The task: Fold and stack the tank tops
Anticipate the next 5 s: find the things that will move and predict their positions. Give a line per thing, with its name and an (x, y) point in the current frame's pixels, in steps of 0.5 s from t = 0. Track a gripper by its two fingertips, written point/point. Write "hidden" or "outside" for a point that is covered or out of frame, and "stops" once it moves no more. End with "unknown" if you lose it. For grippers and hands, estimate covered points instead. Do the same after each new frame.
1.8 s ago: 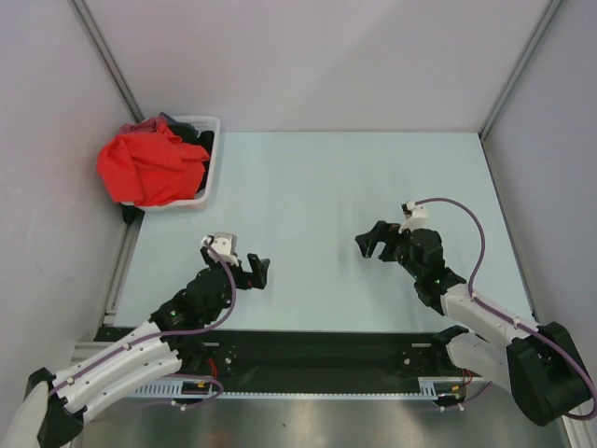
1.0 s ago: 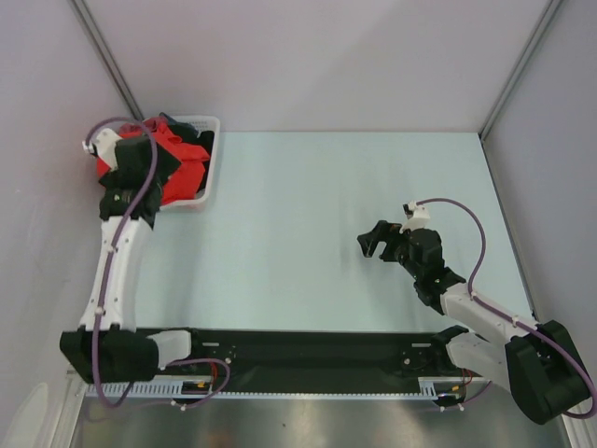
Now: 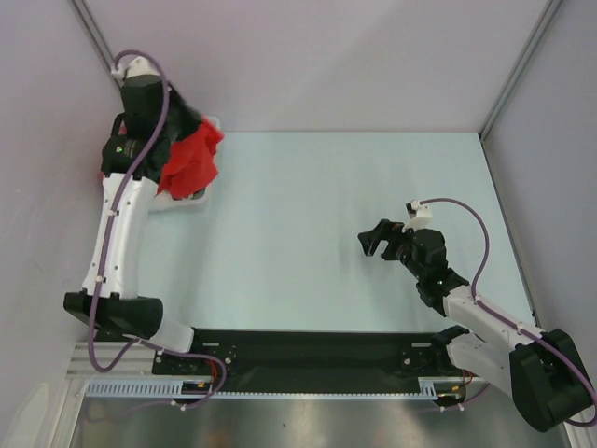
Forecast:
red tank top: (168, 157) (237, 220) (293, 271) (293, 271) (293, 271) (297, 267) (312, 262) (318, 258) (317, 254) (313, 235) (318, 229)
robot's left gripper: (195, 114)/(195, 114) (243, 99)/(243, 99) (243, 192)/(274, 182) (242, 211)/(273, 206) (247, 236)/(277, 234) (244, 240)/(273, 238) (251, 247)/(281, 247) (251, 243)/(281, 243) (264, 213)/(264, 213) (229, 223)/(229, 223) (239, 268)/(239, 268)
robot's right gripper: (360, 234)/(385, 235) (360, 234)/(385, 235) (365, 232)/(390, 233) (350, 248)/(368, 248) (329, 300)/(347, 294) (355, 289)/(355, 289) (408, 239)/(408, 239) (401, 230)/(401, 230) (399, 211)/(399, 211) (403, 191)/(403, 191) (401, 230)/(401, 230)

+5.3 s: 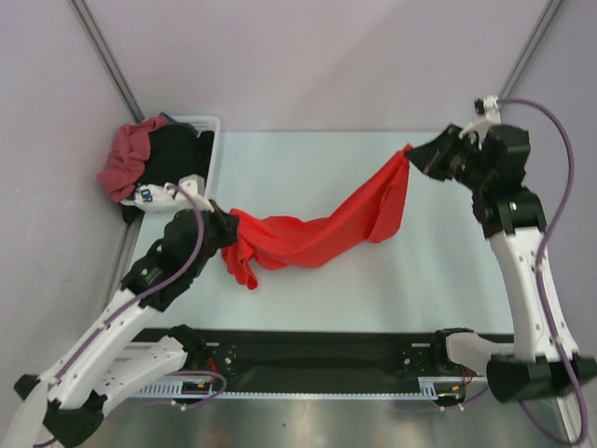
red tank top: (323, 227) (321, 228) (319, 229) (319, 231) (320, 242) (318, 244) (318, 241) (318, 240) (318, 240) (322, 239) (324, 239)
robot's left gripper: (237, 217)/(237, 217) (246, 201)/(246, 201) (243, 202)/(243, 202) (242, 204)/(242, 204) (237, 224)/(237, 224) (253, 220)/(253, 220) (244, 199)/(247, 198) (234, 204)/(255, 196) (246, 216)/(268, 211) (243, 251)/(266, 247) (244, 253)/(260, 250)
robot's right gripper: (406, 154)/(407, 154) (376, 208)/(389, 214) (349, 254)/(372, 255) (355, 256)/(355, 256) (373, 222)/(373, 222) (366, 251)/(382, 251) (382, 255)/(398, 257) (387, 247)/(400, 253) (393, 254)/(398, 257) (422, 234)/(422, 234) (428, 235)/(428, 235)

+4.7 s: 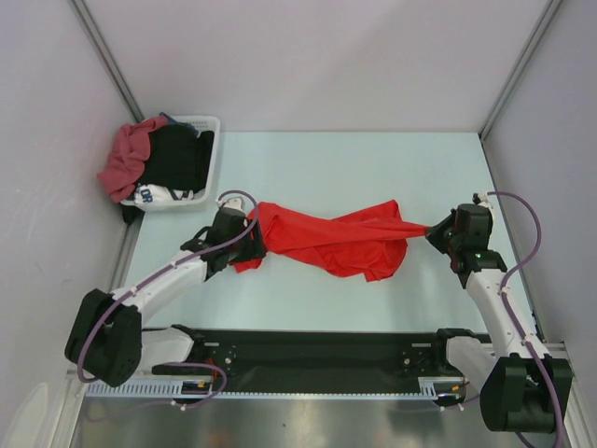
red tank top: (324, 239) (324, 239) (316, 238) (315, 238) (315, 238) (315, 239) (315, 239) (319, 231) (291, 267) (314, 246) (313, 281)
robot's left gripper: (245, 252)/(265, 249) (246, 254)/(246, 254) (209, 223)/(210, 222) (227, 232)/(256, 223) (241, 246)/(259, 242) (248, 246)/(259, 244) (248, 234)/(248, 234) (219, 204)/(219, 204) (103, 234)/(103, 234) (186, 129)/(186, 129) (13, 153)/(13, 153)
robot's right gripper: (428, 231)/(428, 231) (428, 235)/(428, 235) (429, 235)/(429, 235) (426, 234)/(426, 234) (424, 234)/(424, 234) (424, 235)/(424, 235) (425, 235)/(425, 235) (443, 203)/(443, 203) (535, 255)/(535, 255) (474, 116)/(474, 116) (563, 100)/(563, 100)

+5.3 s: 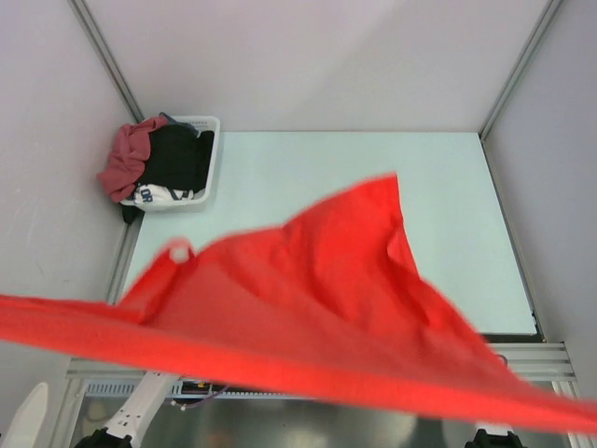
red tank top: (308, 313) (280, 334) (318, 256) (312, 207) (309, 194) (291, 180) (279, 228) (317, 256) (296, 182) (288, 158) (303, 203)
robot's left gripper: outside (64, 125)/(64, 125) (234, 157)/(234, 157) (260, 119)/(260, 119) (247, 123)/(247, 123) (137, 103)/(137, 103) (8, 180)/(8, 180) (154, 131)/(154, 131) (138, 68)/(138, 68) (27, 125)/(27, 125) (144, 97)/(144, 97)
robot's right gripper: outside (586, 119)/(586, 119) (436, 135)/(436, 135) (413, 124)/(413, 124) (413, 122)/(413, 122) (470, 57)/(470, 57) (584, 162)/(584, 162) (480, 84)/(480, 84) (480, 41)/(480, 41) (578, 117)/(578, 117) (493, 56)/(493, 56)

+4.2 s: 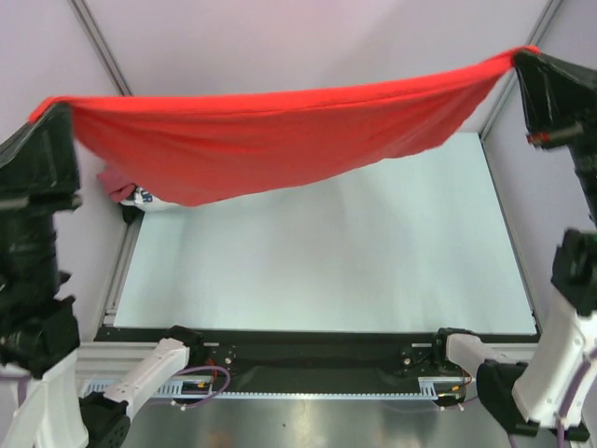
red tank top: (280, 133) (295, 179) (310, 224) (317, 228) (318, 226) (320, 227) (321, 234) (323, 238) stops
robot's left gripper: (64, 91)/(64, 91) (40, 122)/(40, 122) (215, 109)/(215, 109) (248, 132)/(248, 132) (259, 129)/(259, 129) (246, 148)/(246, 148) (247, 167)/(247, 167) (247, 195)/(247, 195) (244, 206)/(244, 206) (246, 215)/(246, 215) (249, 229)/(249, 229)
robot's right gripper: (524, 46)/(524, 46) (585, 117)/(585, 117) (430, 98)/(430, 98) (404, 116)/(404, 116) (401, 131)/(401, 131) (394, 143)/(394, 143) (398, 156)/(398, 156) (399, 172)/(399, 172) (402, 177)/(402, 177) (408, 182)/(408, 182) (411, 192)/(411, 192)

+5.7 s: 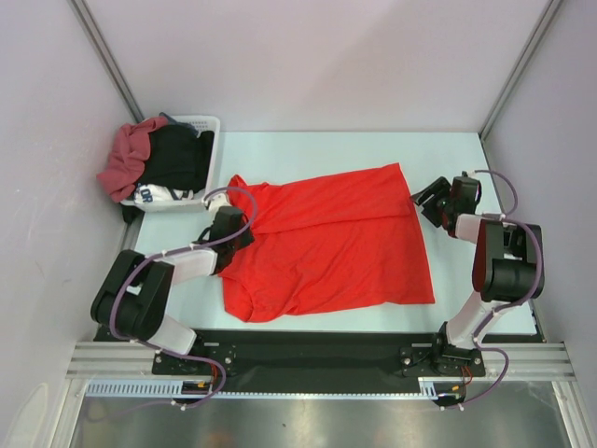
red tank top: (323, 244) (323, 244) (323, 244) (323, 244) (323, 244) (323, 244) (323, 244) (332, 245) (340, 246) stops
robot's left gripper: (242, 235)/(250, 231) (230, 231)/(251, 222) (227, 225)/(247, 215) (219, 219)/(239, 208) (233, 182)/(253, 176) (254, 172)/(271, 173) (256, 190)/(259, 190) (215, 197)/(232, 191) (226, 178)/(251, 169) (268, 168)/(295, 173) (251, 179)/(271, 184)
robot's right gripper: (412, 197)/(423, 210) (400, 185)/(416, 193) (406, 200)/(414, 202) (406, 203)/(407, 203) (407, 204)/(407, 204) (407, 204)/(407, 204) (408, 204)/(408, 204) (440, 218)/(440, 218) (455, 223)/(455, 223) stops

